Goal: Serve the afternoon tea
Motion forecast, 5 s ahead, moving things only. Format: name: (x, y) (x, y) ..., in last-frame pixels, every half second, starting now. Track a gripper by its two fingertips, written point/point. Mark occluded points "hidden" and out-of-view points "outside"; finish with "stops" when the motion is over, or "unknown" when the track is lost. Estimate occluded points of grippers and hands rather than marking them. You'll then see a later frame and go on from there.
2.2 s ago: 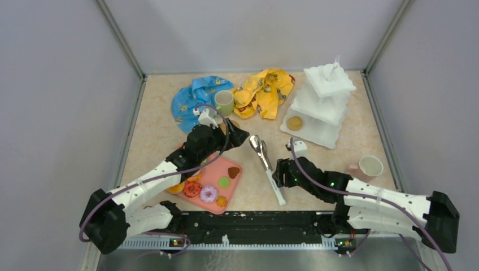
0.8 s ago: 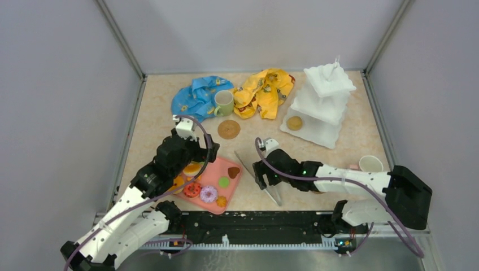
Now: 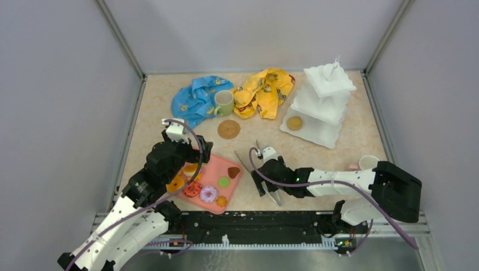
metal tongs: (263, 177) (261, 177) (264, 174) (268, 170) (262, 174) (251, 186) (245, 197) (242, 200) (242, 203) (243, 201) (253, 186)
purple donut: (209, 194) (209, 194) (209, 194) (209, 194) (209, 194) (209, 194) (209, 194) (209, 194) (209, 193) (210, 191) (224, 170)
robot's left gripper: (190, 138)/(212, 142) (189, 138)/(211, 142) (189, 138)/(211, 142) (187, 138)/(210, 141) (177, 136)/(200, 138) (170, 135)/(194, 137) stops
robot's right gripper: (257, 185)/(274, 176) (255, 183)/(268, 176) (263, 183)/(271, 178) (267, 174)/(274, 169) (262, 179)/(268, 173) (250, 190)/(255, 182) (243, 204)/(248, 195) (241, 207)/(246, 197) (241, 211)/(247, 199) (241, 208)/(245, 199) (248, 197)/(253, 189)

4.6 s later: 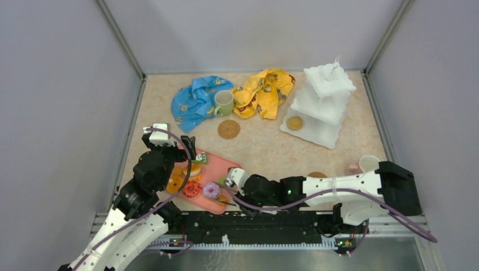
metal tongs: (243, 201) (256, 181) (295, 153) (312, 151) (318, 150) (318, 151) (319, 152) (320, 152) (315, 155) (299, 162) (283, 169)
purple donut: (211, 190) (229, 163) (281, 129) (305, 128) (314, 129) (314, 130) (315, 132) stops
robot's right gripper: (241, 206)/(246, 197) (255, 187)/(261, 180) (292, 155)/(302, 153) (308, 152)/(318, 153) (314, 153)/(324, 154) (313, 153)/(325, 154) (314, 153)/(325, 154) (314, 155)/(325, 157) (315, 154)/(328, 156) (314, 158)/(325, 159) (293, 166)/(301, 164)

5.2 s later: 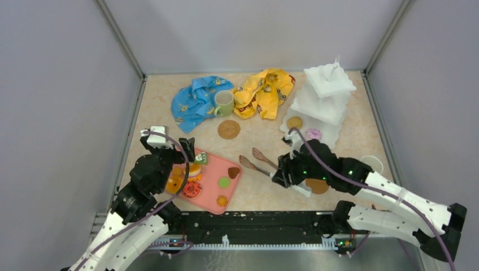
metal tongs: (275, 172) (254, 186) (249, 190) (249, 191) (249, 192) (249, 192) (252, 188) (266, 173) (291, 152) (299, 127) (316, 102)
green macaron: (224, 182) (224, 182) (224, 182) (224, 182) (224, 182) (224, 181) (227, 175) (243, 156) (272, 130) (282, 101) (304, 73)
robot's right gripper: (273, 178)/(281, 173) (251, 195)/(258, 186) (247, 196)/(253, 187) (247, 197)/(253, 189) (249, 199)/(254, 192) (249, 198)/(254, 192) (249, 195)/(254, 189) (261, 176)/(267, 171) (292, 154)/(299, 152) (293, 133)/(301, 131) (314, 100)/(323, 100)

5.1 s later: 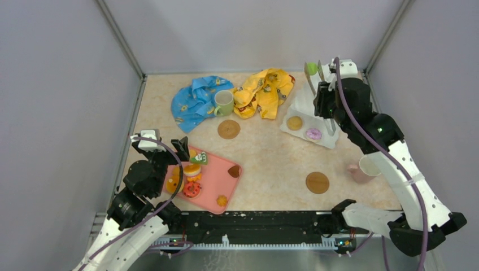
metal tongs: (322, 97) (322, 99) (321, 99) (317, 98) (291, 123) (259, 159) (254, 175) (257, 181) (255, 183) stops
robot's right gripper: (317, 100)/(326, 99) (318, 101)/(327, 101) (317, 102)/(328, 101) (313, 101)/(323, 100) (288, 127)/(295, 124) (255, 165)/(261, 160) (253, 183)/(259, 176) (257, 185)/(263, 179) (256, 191)/(261, 184) (255, 189)/(260, 182) (252, 188)/(257, 182)

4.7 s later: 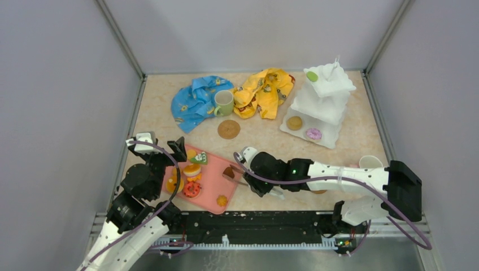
metal tongs: (253, 183) (252, 183) (263, 158) (274, 133) (306, 117) (334, 104) (335, 105) (326, 112) (299, 141) (271, 169) (253, 189)
brown heart cookie: (228, 173) (228, 172) (239, 140) (250, 108) (291, 87) (327, 69) (326, 74) (317, 82) stops
robot's right gripper: (253, 188)/(258, 181) (251, 188)/(257, 181) (254, 180)/(260, 174) (269, 138)/(277, 134) (309, 113)/(319, 111) (331, 107)/(341, 106) (336, 105)/(345, 104) (325, 111)/(333, 109) (302, 130)/(308, 126) (269, 171)/(273, 166) (251, 191)/(255, 184)

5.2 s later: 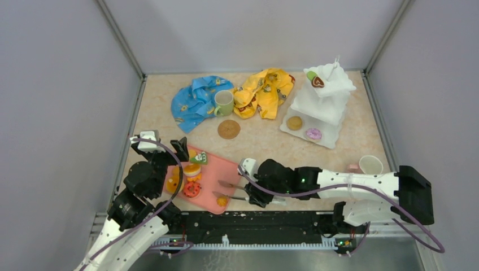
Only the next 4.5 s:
metal tongs: (249, 195) (249, 200) (251, 201) (250, 198) (249, 191) (248, 185) (267, 147) (302, 110) (328, 110) (336, 112)
small orange cookie: (222, 201) (222, 201) (222, 198) (222, 192) (222, 184) (222, 176) (241, 127) (283, 81) (315, 78) (326, 82)
robot's right gripper: (250, 200)/(254, 192) (251, 207)/(255, 197) (254, 208)/(258, 198) (252, 203)/(256, 195) (248, 196)/(252, 190) (247, 190)/(251, 183) (262, 151)/(269, 146) (300, 115)/(309, 112) (327, 112)/(337, 110) (334, 112)/(344, 111)

